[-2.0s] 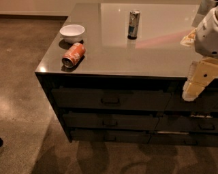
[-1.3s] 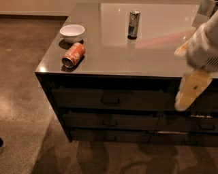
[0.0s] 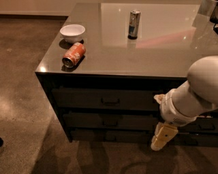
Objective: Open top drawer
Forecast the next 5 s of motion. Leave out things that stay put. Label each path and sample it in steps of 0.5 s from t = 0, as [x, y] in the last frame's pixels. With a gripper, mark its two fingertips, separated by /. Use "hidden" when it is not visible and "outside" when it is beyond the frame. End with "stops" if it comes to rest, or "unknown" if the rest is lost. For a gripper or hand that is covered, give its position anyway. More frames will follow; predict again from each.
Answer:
robot gripper with tan fingers: [154, 97]/[154, 149] [148, 106]/[151, 155] [145, 104]/[147, 152] [143, 102]/[144, 149] [137, 97]/[137, 141] [131, 90]/[133, 131] [131, 87]/[133, 124] [133, 86]/[134, 116] [134, 87]/[135, 112] [133, 90]/[134, 116] [132, 91]/[133, 119]

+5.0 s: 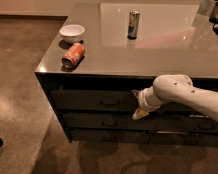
dark gray drawer with metal handle: [111, 99] [110, 101] [110, 104] [110, 105] [110, 105] [110, 105] [110, 105] [110, 105] [110, 105] [110, 107] [110, 108]
robot gripper with tan fingers: [132, 91]/[133, 119] [134, 94]/[137, 124] [135, 98]/[141, 130] [135, 92]/[140, 129] [136, 93]/[141, 129] [137, 98]/[144, 128] [143, 97]/[156, 134] [144, 100]/[159, 138] [142, 102]/[156, 138] [144, 104]/[165, 141] [145, 106]/[173, 143]

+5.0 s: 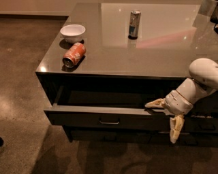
dark gray drawer with metal handle: [110, 108] [110, 108] [110, 108] [110, 108] [110, 108] [110, 108] [110, 108] [110, 109] [110, 110] [110, 111] [110, 116]
robot gripper with tan fingers: [145, 106]/[173, 143] [145, 103]/[171, 140] [145, 94]/[166, 131] [146, 98]/[157, 118] [147, 101]/[148, 104] [146, 101]/[147, 104] [142, 104]/[143, 107] [140, 105]/[141, 108] [137, 107]/[139, 110] [137, 111]/[139, 114] [138, 119]/[140, 122]

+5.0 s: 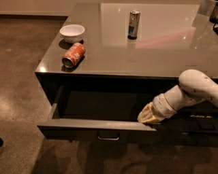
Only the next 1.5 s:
dark gray drawer with metal handle: [110, 116] [109, 120] [109, 123] [109, 123]
robot gripper with tan fingers: [138, 119]/[140, 122] [143, 127]/[145, 132] [147, 130]/[149, 134] [149, 130]/[151, 134]

